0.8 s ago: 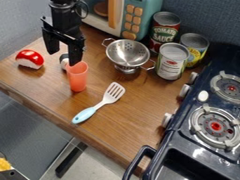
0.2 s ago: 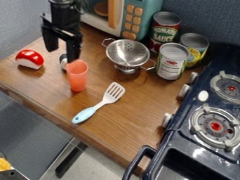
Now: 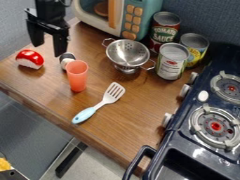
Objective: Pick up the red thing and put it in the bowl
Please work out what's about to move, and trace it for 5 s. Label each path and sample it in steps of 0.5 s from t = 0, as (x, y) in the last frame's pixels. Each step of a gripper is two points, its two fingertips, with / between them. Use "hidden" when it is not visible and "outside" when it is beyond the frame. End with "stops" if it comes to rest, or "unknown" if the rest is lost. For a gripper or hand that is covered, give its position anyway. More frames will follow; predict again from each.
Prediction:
red and white toy sushi: (30, 59) (30, 59) (30, 59) (30, 59) (30, 59) (36, 52) (46, 41) (56, 29) (69, 22) (86, 21) (111, 17)
black robot gripper: (37, 46)/(58, 56) (26, 48)/(52, 54) (31, 58)/(57, 53) (25, 57)/(44, 44) (20, 61)/(35, 48) (25, 56)/(41, 47) (36, 43)/(52, 39) (47, 30)/(64, 30) (61, 20)/(77, 25) (81, 17)/(92, 24) (107, 12)/(116, 20)

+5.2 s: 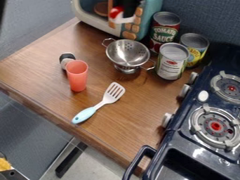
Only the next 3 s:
red and white toy sushi: (122, 15) (126, 30) (126, 35) (133, 49) (132, 55) stops
black robot gripper: (119, 9)/(127, 18) (123, 24)/(131, 34) (122, 27)/(132, 38) (113, 21)/(128, 33) (109, 26)/(125, 37) (94, 18)/(112, 31) (85, 13)/(104, 27)

